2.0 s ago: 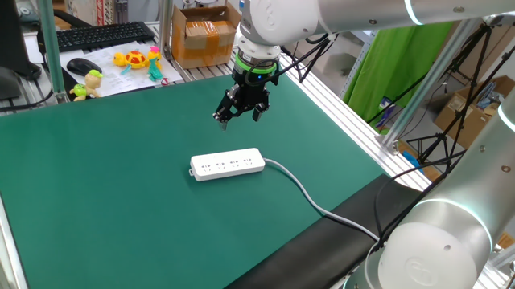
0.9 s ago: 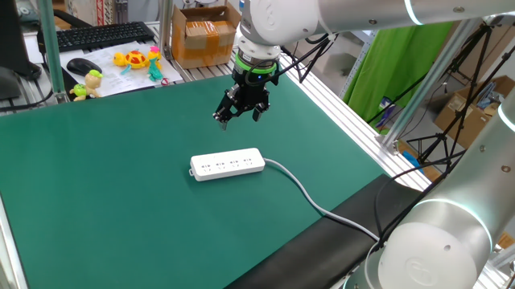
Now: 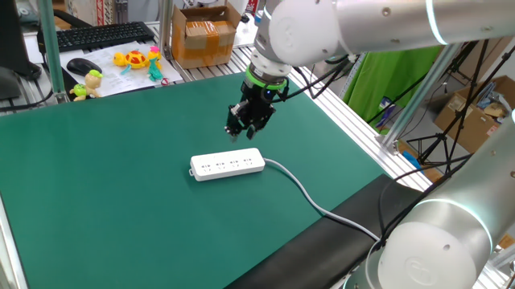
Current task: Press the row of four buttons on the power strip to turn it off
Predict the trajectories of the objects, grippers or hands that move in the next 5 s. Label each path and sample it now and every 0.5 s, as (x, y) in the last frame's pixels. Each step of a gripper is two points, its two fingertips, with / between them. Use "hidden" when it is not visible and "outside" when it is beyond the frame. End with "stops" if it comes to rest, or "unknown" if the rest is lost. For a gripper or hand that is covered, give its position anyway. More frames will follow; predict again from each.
gripper: (231, 141)/(247, 138) (238, 138)/(240, 137) (242, 132)/(242, 132) (241, 130)/(249, 126) (241, 131)/(251, 126) (241, 131)/(251, 126) (242, 134)/(251, 129) (248, 138)/(257, 133) (246, 144)/(255, 138) (242, 144)/(255, 136) (242, 144)/(256, 137)

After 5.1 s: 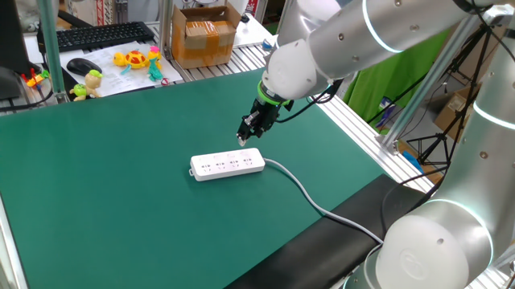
gripper: (241, 143)/(256, 137) (240, 140)/(258, 141) (237, 140)/(255, 149) (232, 144)/(241, 154) (232, 141)/(240, 151) (232, 138)/(244, 152) (230, 139)/(244, 152) (231, 139)/(244, 152) (231, 139)/(244, 152) (233, 133)/(247, 146) (232, 132)/(247, 145)

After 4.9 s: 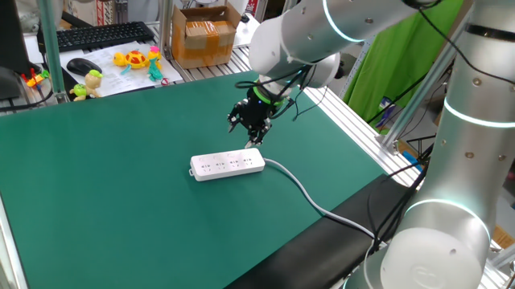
gripper: (232, 132)/(246, 145) (232, 132)/(246, 145) (231, 133)/(245, 147) (229, 134)/(243, 148) (229, 136)/(243, 150) stops

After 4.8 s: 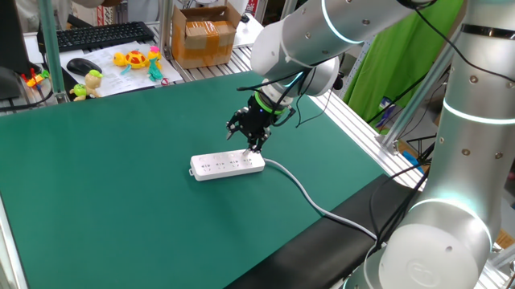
gripper: (229, 140)/(243, 153) (226, 139)/(240, 152) (222, 139)/(237, 152) (220, 139)/(233, 153) (218, 141)/(231, 155) (217, 141)/(230, 155) (215, 141)/(228, 155) (214, 140)/(227, 154) (207, 138)/(220, 153) stops

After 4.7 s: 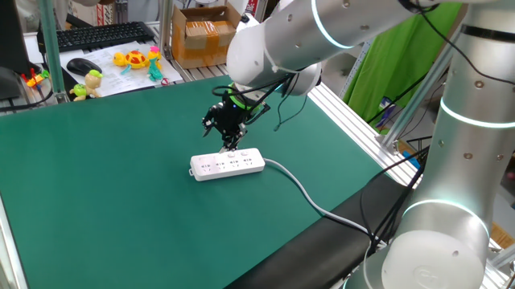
gripper: (205, 137)/(219, 151) (206, 137)/(220, 152) (206, 137)/(219, 152) (206, 138)/(220, 152) (206, 139)/(220, 153) (205, 140)/(221, 152) (204, 138)/(222, 147) (204, 136)/(224, 142) (207, 137)/(227, 139) (209, 139)/(229, 137) (214, 141)/(232, 136)

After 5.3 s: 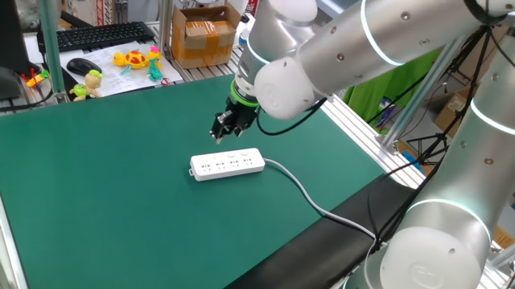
gripper: (218, 141)/(234, 135) (219, 144)/(234, 135) (217, 145)/(232, 136) (221, 145)/(232, 139) (217, 142)/(228, 137) (212, 139)/(223, 136) (213, 139)/(225, 136) (212, 139)/(224, 137) (212, 141)/(224, 139) (215, 144)/(226, 141) (218, 145)/(229, 142)

